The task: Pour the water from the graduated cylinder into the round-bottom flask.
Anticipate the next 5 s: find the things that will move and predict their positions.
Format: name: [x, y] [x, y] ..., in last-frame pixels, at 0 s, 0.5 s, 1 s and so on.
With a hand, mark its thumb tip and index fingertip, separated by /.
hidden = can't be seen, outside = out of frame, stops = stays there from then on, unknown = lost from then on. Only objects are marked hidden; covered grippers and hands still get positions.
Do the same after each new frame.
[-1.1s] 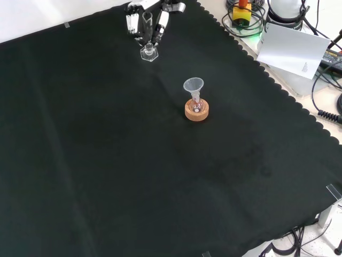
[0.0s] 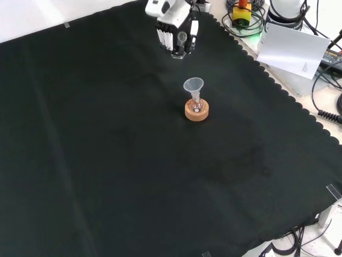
clear graduated cylinder: [180, 45] [185, 51] [185, 54] [186, 56] [188, 57] [189, 59] [191, 60] [192, 60] stops
five-fingered robot hand: [188, 50]/[175, 51] [192, 56]/[181, 59] [193, 58]/[183, 64] [194, 59]/[183, 66] [195, 60]/[184, 68] [197, 61]/[186, 69] [198, 62]/[187, 70] stops

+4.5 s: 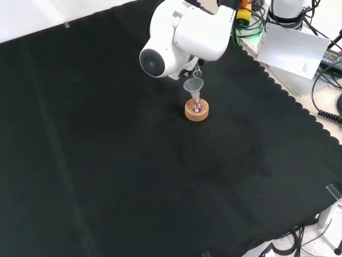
clear graduated cylinder: [194, 60] [193, 60] [193, 59] [191, 59] [191, 58] [191, 58] [190, 58] [190, 58] [189, 57] [186, 54] [183, 51]
five-fingered robot hand: [200, 61]/[190, 70] [200, 60]/[189, 69] [199, 60]/[189, 69] [198, 60]/[187, 69] [198, 59]/[187, 67] [197, 59]/[187, 67] [197, 58]/[186, 67] [197, 58]/[186, 67] [197, 58]/[186, 67] [194, 56]/[183, 65] [191, 55]/[180, 62]

